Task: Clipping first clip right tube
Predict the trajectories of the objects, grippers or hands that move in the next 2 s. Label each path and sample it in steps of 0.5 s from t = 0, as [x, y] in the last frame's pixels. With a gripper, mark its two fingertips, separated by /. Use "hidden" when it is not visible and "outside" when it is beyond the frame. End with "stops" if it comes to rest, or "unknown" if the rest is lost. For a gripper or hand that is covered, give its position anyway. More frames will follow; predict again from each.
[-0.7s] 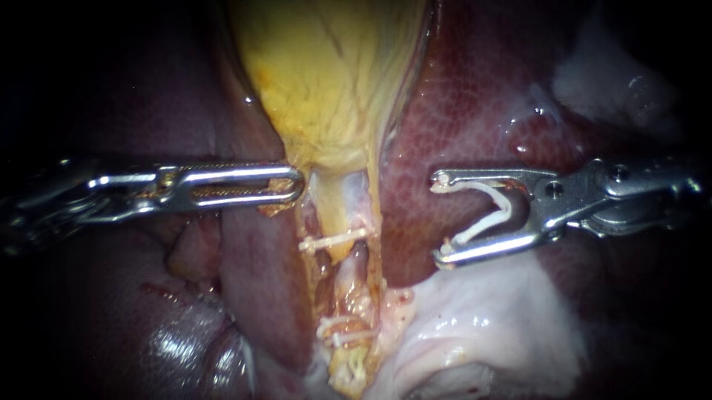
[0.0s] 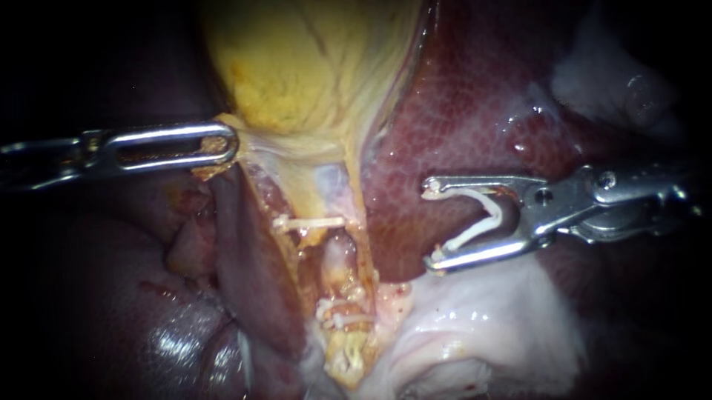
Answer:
white surgical clip: [466, 221] [407, 273] [384, 286] [373, 307] [362, 314]
right gripper: [424, 187]/[427, 266] [375, 248]/[376, 308] [353, 261]/[358, 319] [341, 289]/[349, 342] [328, 311]/[335, 333]

